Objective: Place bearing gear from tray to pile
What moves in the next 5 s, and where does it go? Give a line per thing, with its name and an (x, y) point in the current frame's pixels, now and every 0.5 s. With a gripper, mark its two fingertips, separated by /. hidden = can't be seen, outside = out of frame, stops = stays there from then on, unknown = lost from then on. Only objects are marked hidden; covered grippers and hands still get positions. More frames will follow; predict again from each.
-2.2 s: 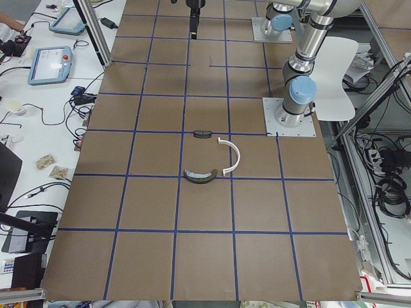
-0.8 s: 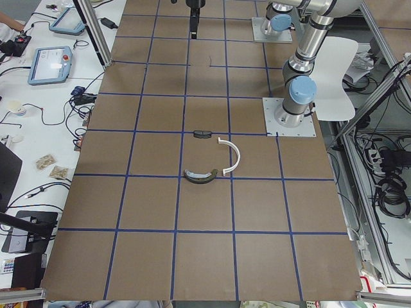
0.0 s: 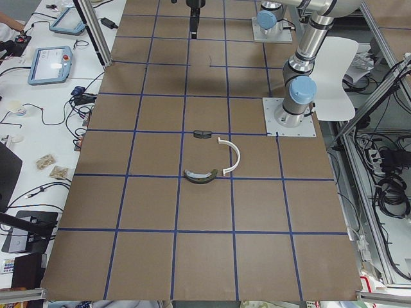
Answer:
robot's right gripper: outside outside outside outside outside outside outside outside outside outside (188, 8)/(189, 6)

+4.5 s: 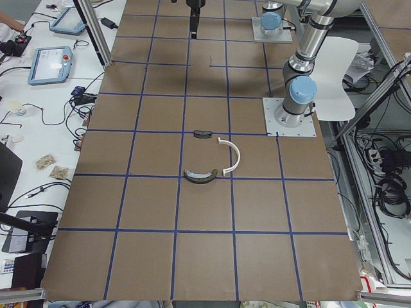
robot's left gripper: (194, 39)/(196, 27) (194, 40)/(196, 27) (194, 40)/(196, 27) (194, 39)/(196, 27) (194, 40)/(195, 27) (193, 38)/(194, 26) (185, 43)/(186, 31) (185, 50)/(185, 39) (185, 59)/(186, 50) (185, 69)/(185, 60) (184, 73)/(185, 64)
robot's right gripper: outside (188, 8)/(189, 6) (187, 38)/(188, 36) (190, 60)/(190, 58) (188, 64)/(189, 59) (183, 46)/(185, 37) (185, 4)/outside outside outside outside outside

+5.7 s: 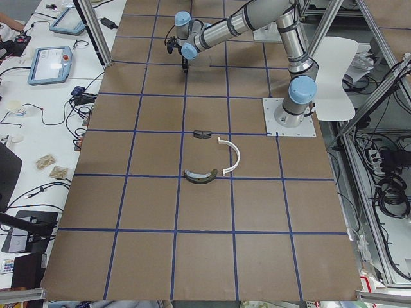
small black bearing gear: (186, 70) (183, 75) (177, 88) (180, 115) (186, 141) (189, 151) (191, 156) stops
small black bearing gear: hidden hidden hidden hidden hidden (189, 44) hidden hidden hidden hidden (193, 63)
robot's left gripper: (186, 72)/(187, 66) (186, 70)/(186, 68) (176, 85)/(177, 82) (179, 119)/(181, 115) (187, 147)/(189, 143) (192, 158)/(196, 149) (187, 155)/(193, 140) (175, 133)/(183, 118) (171, 105)/(177, 91) (180, 71)/(181, 58) (188, 62)/(187, 50)
robot's right gripper: outside outside outside outside outside (190, 34)/(191, 32) (196, 59)/(197, 57) (190, 58)/(193, 53) (174, 30)/(179, 22) outside outside

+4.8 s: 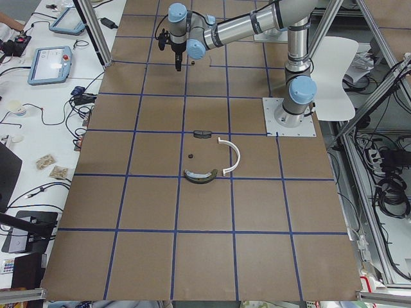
small black bearing gear: (193, 63) (193, 63) (193, 63) (193, 63) (191, 75) (189, 100) (186, 125) (187, 137) (189, 144) stops
robot's left gripper: (184, 63)/(184, 51) (191, 63)/(190, 53) (193, 68)/(193, 59) (193, 67)/(193, 63) (191, 63)/(191, 61) (180, 89)/(181, 86) (186, 130)/(188, 126) (188, 146)/(190, 142) (188, 149)/(191, 144) (183, 141)/(188, 132) (175, 84)/(180, 76)

